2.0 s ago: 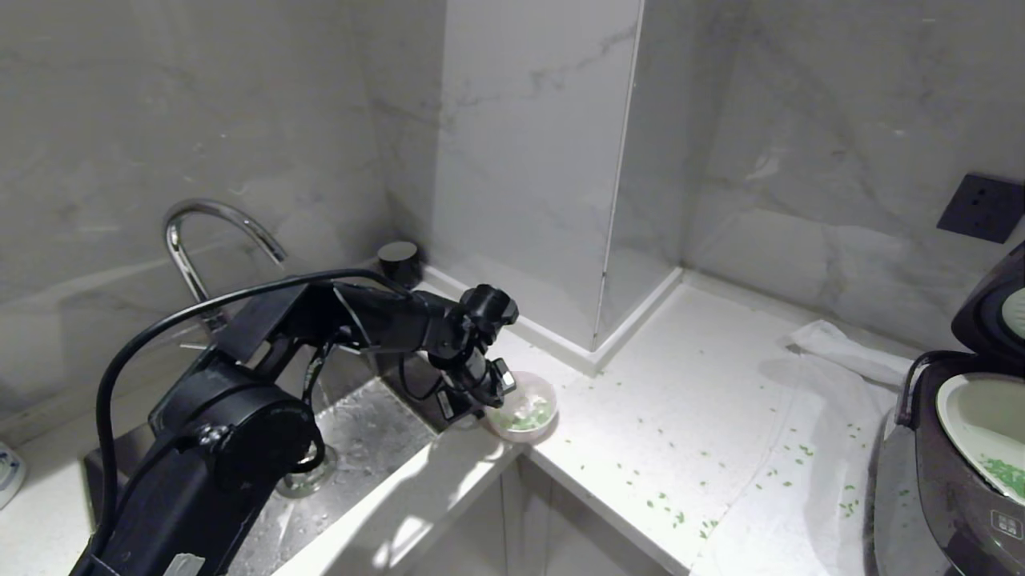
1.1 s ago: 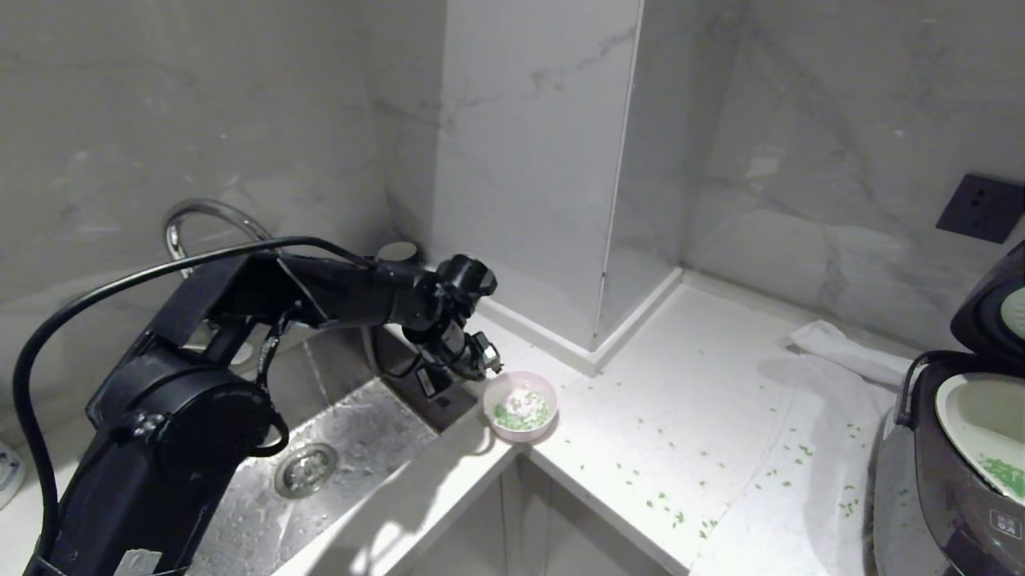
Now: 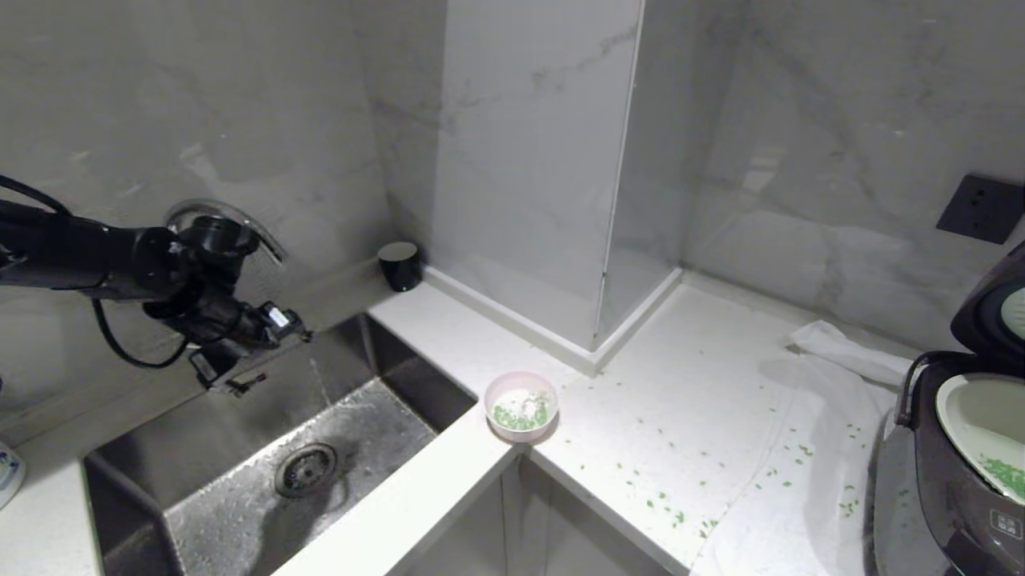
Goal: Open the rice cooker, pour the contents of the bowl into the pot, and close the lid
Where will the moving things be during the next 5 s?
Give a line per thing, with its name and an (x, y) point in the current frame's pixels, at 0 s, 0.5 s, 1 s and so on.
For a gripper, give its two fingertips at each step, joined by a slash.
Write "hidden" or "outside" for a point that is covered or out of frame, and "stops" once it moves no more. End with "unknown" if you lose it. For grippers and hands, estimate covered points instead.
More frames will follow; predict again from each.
robot's left gripper: (257, 385)/(317, 336) (192, 365)/(243, 323) (211, 346)/(214, 343) (219, 352)/(222, 350) (212, 348)/(215, 345) (199, 343)/(201, 341) (192, 344)/(194, 342) (220, 343)/(222, 340) (274, 353)/(277, 351) (337, 341)/(340, 339) (407, 339)/(410, 337)

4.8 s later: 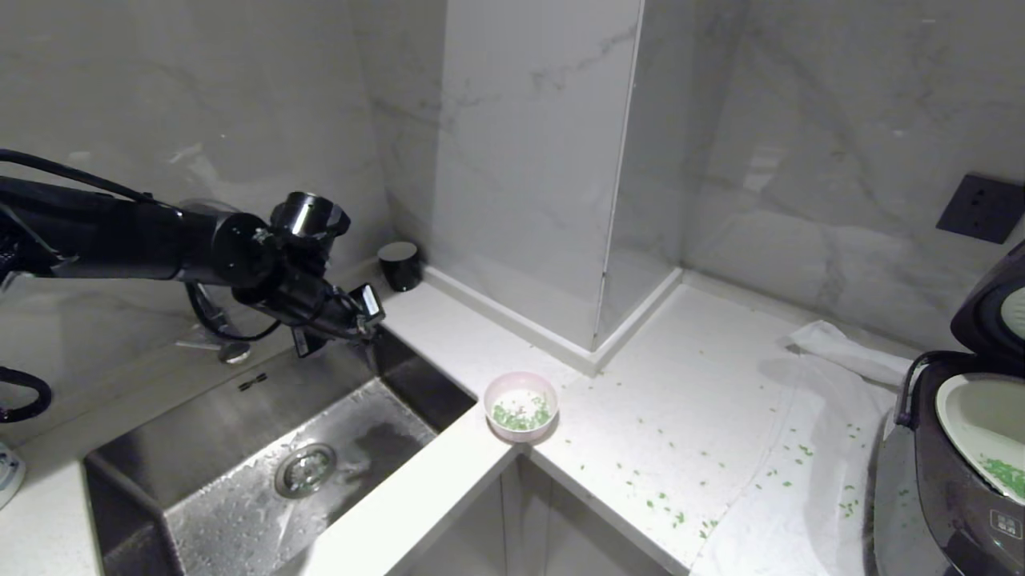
pink bowl: (520, 406) (520, 406) (520, 406) (520, 406) (520, 406) (520, 406) (520, 406) (520, 406) (520, 400) (519, 391) (518, 382)
chrome faucet handle: (200, 344) (200, 344) (200, 344) hidden hidden (200, 344) (200, 344) (200, 344) (205, 340) (212, 333) (219, 327)
rice cooker body: (980, 485) (980, 485) (980, 485) (980, 485) (980, 485) (980, 485) (980, 485) (980, 485) (974, 480) (966, 473) (957, 466)
rice cooker lid: (1006, 310) (1006, 310) (1006, 310) (1006, 310) (1006, 310) (1006, 310) (1006, 310) (1006, 310) (1004, 302) (1000, 289) (997, 275)
robot's left gripper: (379, 338)/(382, 336) (442, 350)/(445, 349) (471, 369)/(474, 368) (449, 382)/(453, 381) (367, 380)/(371, 379) (172, 339)/(178, 338) outside outside outside outside outside

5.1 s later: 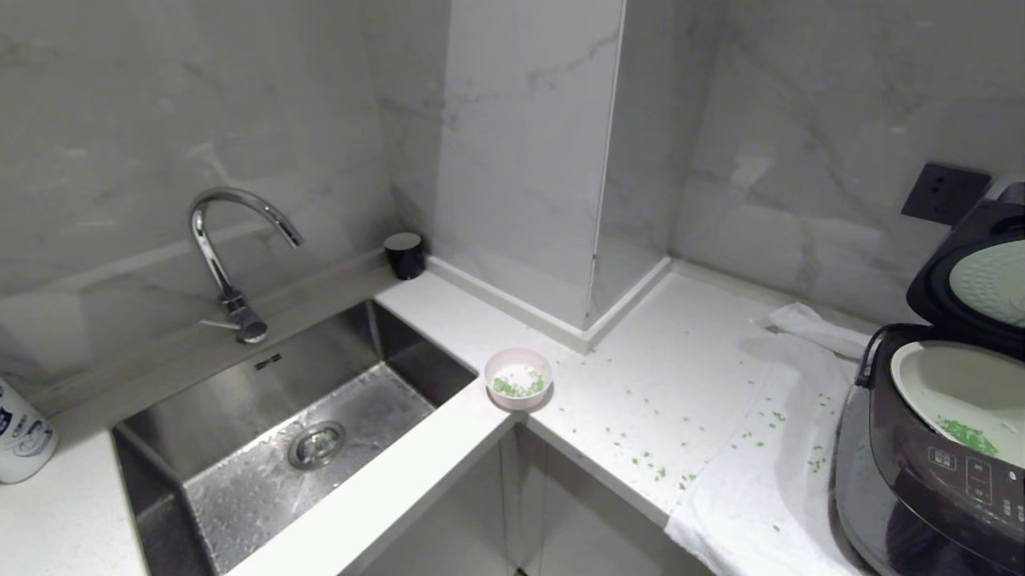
pink bowl: (517, 379) (469, 382) (302, 426) (183, 466) (141, 490) (102, 539) (94, 551) stops
chrome faucet handle: (221, 325) (150, 346) hidden hidden hidden hidden hidden hidden hidden hidden hidden
rice cooker body: (955, 464) (912, 449) (725, 411) (602, 393) (572, 397) (586, 434) (588, 443) stops
rice cooker lid: (996, 272) (957, 252) (748, 218) (608, 202) (572, 207) (587, 225) stops

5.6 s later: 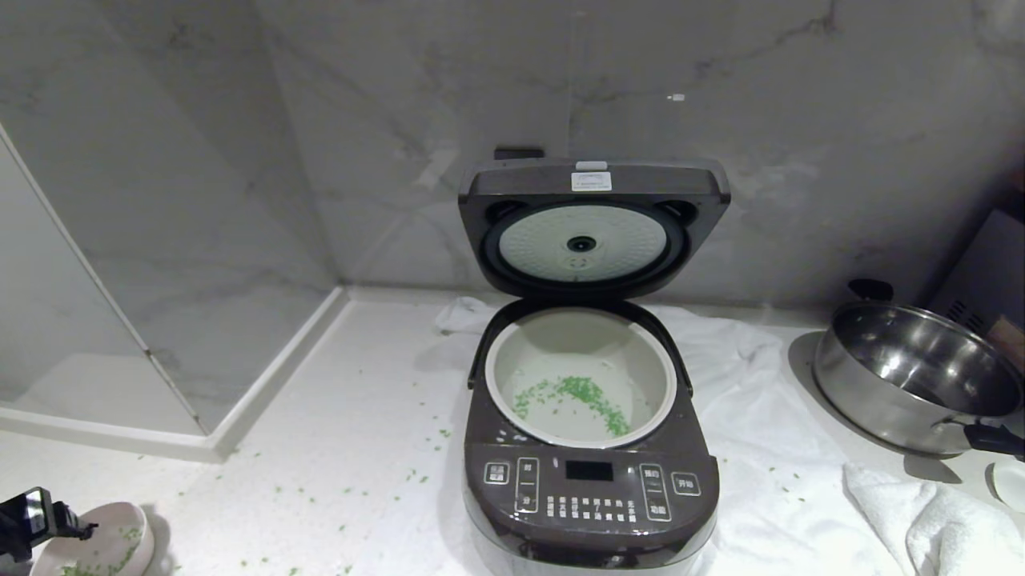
pink bowl: (95, 550) (95, 550) (95, 550) (95, 550) (97, 549) (120, 536) (158, 505) (197, 474) (237, 443) (267, 422) (276, 422)
robot's left gripper: outside/(88, 534) outside/(84, 543) outside/(99, 559) outside outside (90, 573)/(96, 569) (146, 528)/(152, 525) (187, 489)/(192, 486) (220, 449)/(225, 446) (265, 416)/(270, 414) (257, 436)/(262, 433)

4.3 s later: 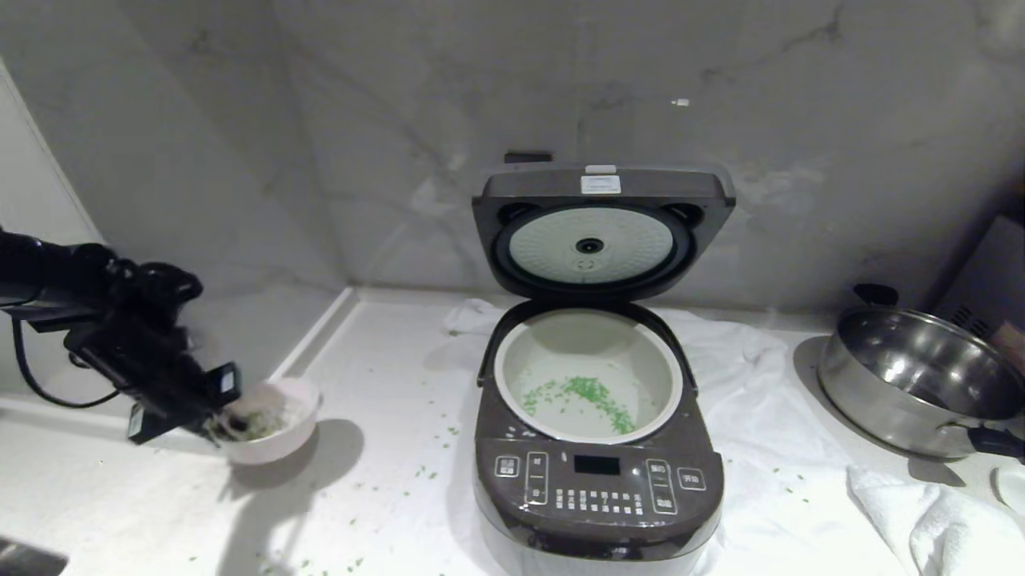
pink bowl: (266, 421) (270, 424) (288, 419) (308, 402) (341, 370) (389, 336) (441, 334) (493, 339) (526, 330) (540, 323) (500, 328)
rice cooker lid: (599, 232) (592, 230) (589, 230) (589, 230) (589, 230) (589, 230) (589, 230) (589, 230) (615, 228) (629, 228) (598, 225)
robot's left gripper: (254, 426)/(259, 423) (257, 437)/(263, 434) (261, 434)/(266, 431) (278, 417)/(283, 415) (317, 386)/(323, 383) (358, 348)/(363, 346) (420, 336)/(425, 334) (466, 348)/(470, 346) (505, 333)/(510, 331) (522, 341)/(527, 339) (479, 335)/(484, 333)

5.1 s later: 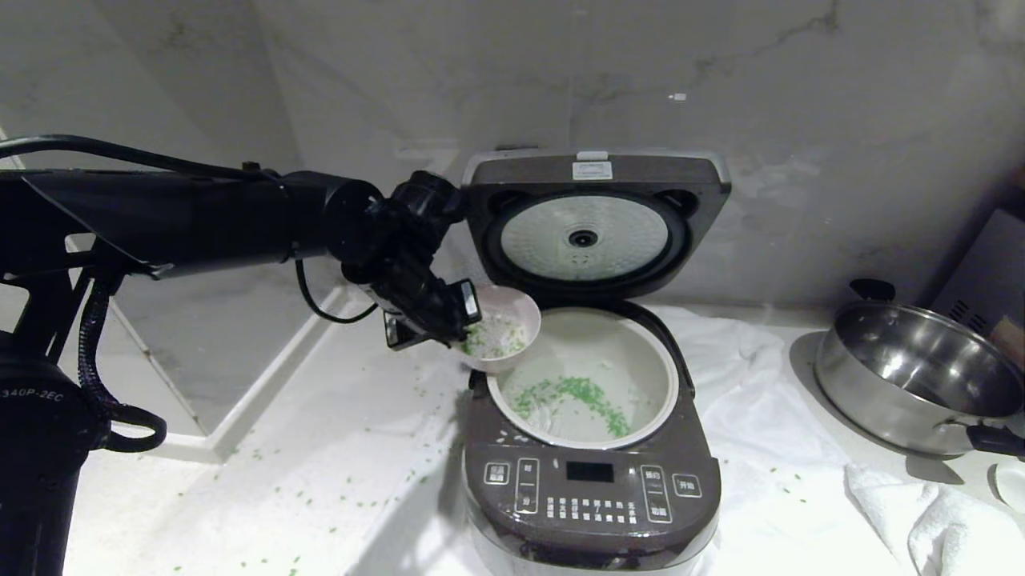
pink bowl: (493, 330) (481, 336) (482, 342) (485, 348) (490, 350) (503, 354) (520, 341) (543, 308) (578, 293) (604, 276) (605, 262)
rice cooker lid: (593, 224) (593, 226) (593, 226) (593, 226) (593, 226) (590, 207) (588, 199) stops
robot's left gripper: (471, 338)/(476, 337) (457, 346)/(462, 344) (455, 351)/(460, 350) (457, 356)/(462, 355) (462, 358)/(467, 356) (475, 362)/(480, 360) (480, 357)/(486, 355) (511, 314)/(516, 312) (554, 301)/(559, 299) (583, 281)/(587, 279) (589, 266)/(593, 264)
robot's right gripper: outside outside outside (873, 188)/(874, 188) (731, 217)/(731, 218) (716, 172)/(717, 172) (711, 168)/(711, 168) (708, 171)/(709, 172) (708, 170)/(709, 170) (707, 161)/(708, 162) (704, 160)/(705, 160)

